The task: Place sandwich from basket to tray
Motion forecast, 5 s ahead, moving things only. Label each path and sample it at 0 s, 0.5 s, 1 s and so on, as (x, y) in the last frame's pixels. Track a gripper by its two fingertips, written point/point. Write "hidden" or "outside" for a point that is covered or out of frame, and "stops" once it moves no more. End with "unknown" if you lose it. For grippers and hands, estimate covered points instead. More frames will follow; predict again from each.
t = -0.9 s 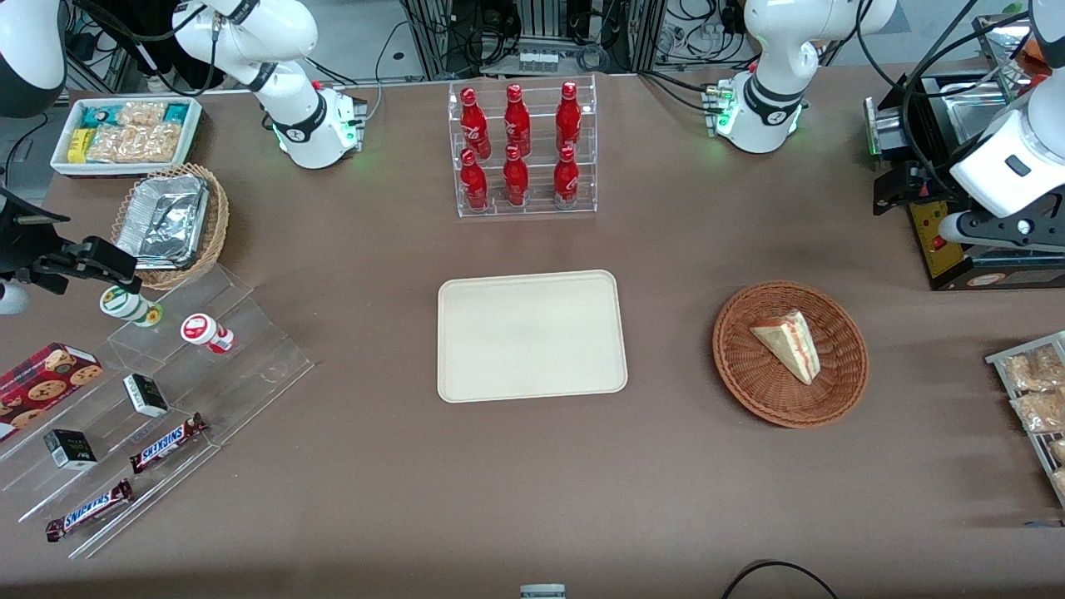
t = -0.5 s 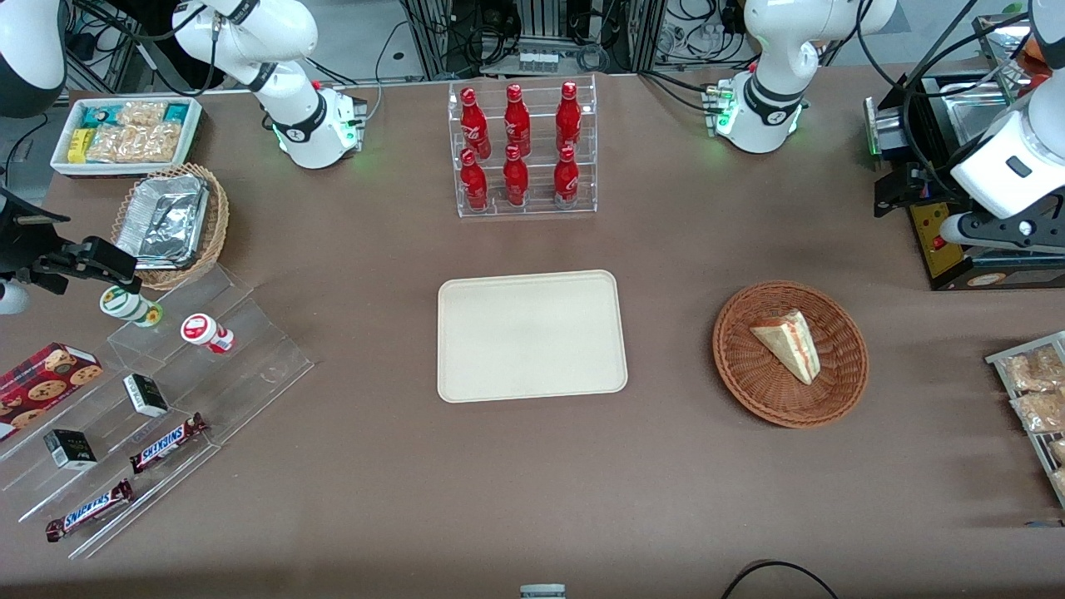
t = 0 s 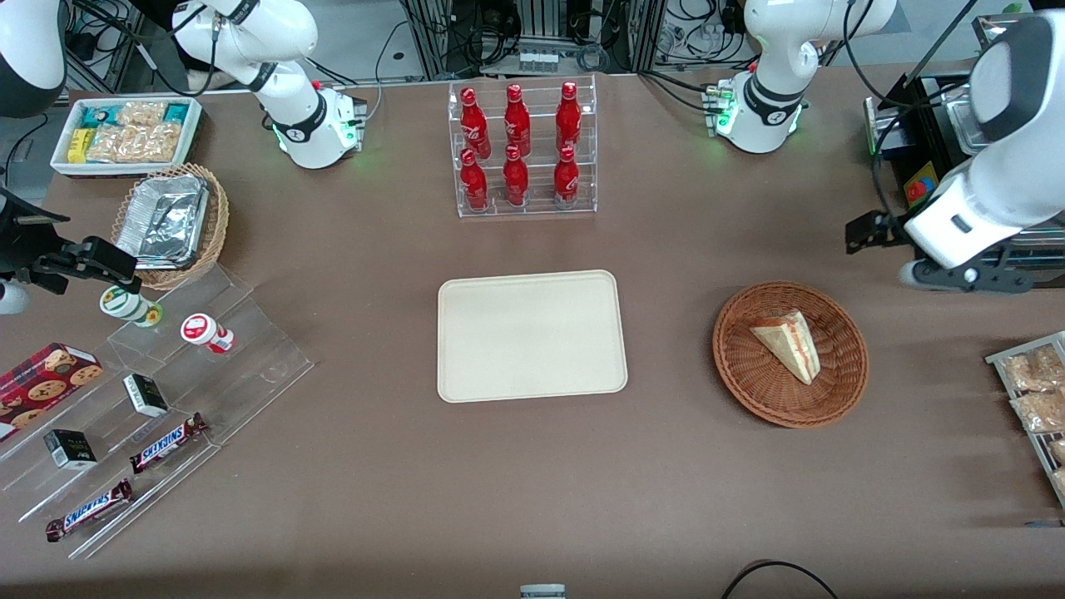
triangular sandwich: (789, 344) (789, 344) (789, 344) (789, 344) (789, 344) (789, 344) (789, 345) (789, 346) (790, 345) (753, 339) (667, 338)
gripper: (850, 249)/(913, 255) (816, 287)/(870, 291) (801, 303)/(852, 303) (795, 317)/(839, 300) (789, 336)/(820, 305) (780, 336)/(811, 305) (774, 342)/(805, 313) (773, 342)/(797, 319) (783, 334)/(793, 326) (761, 314)/(768, 310) (675, 309)/(682, 307)

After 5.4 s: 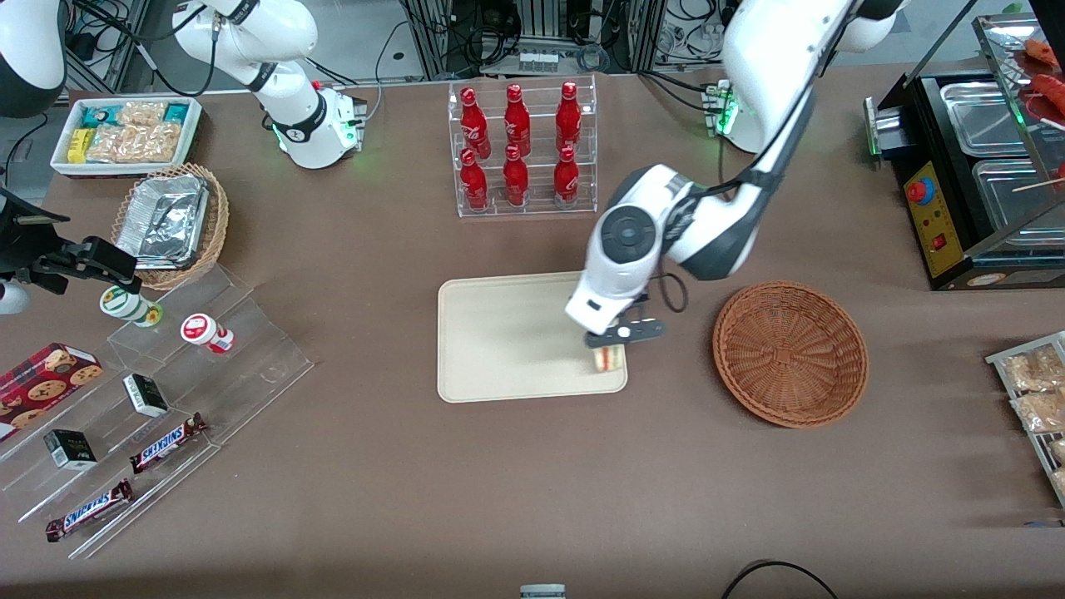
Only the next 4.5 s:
triangular sandwich: (606, 338) (550, 333) (538, 333) stops
gripper: (602, 313)/(610, 312) (540, 310)/(547, 309) (526, 313)/(532, 311) (528, 314)/(535, 312) (513, 319)/(540, 311) (510, 307)/(557, 296) (588, 315)/(640, 307) (697, 310)/(753, 311) (795, 267)/(855, 274) (854, 223)/(919, 227)

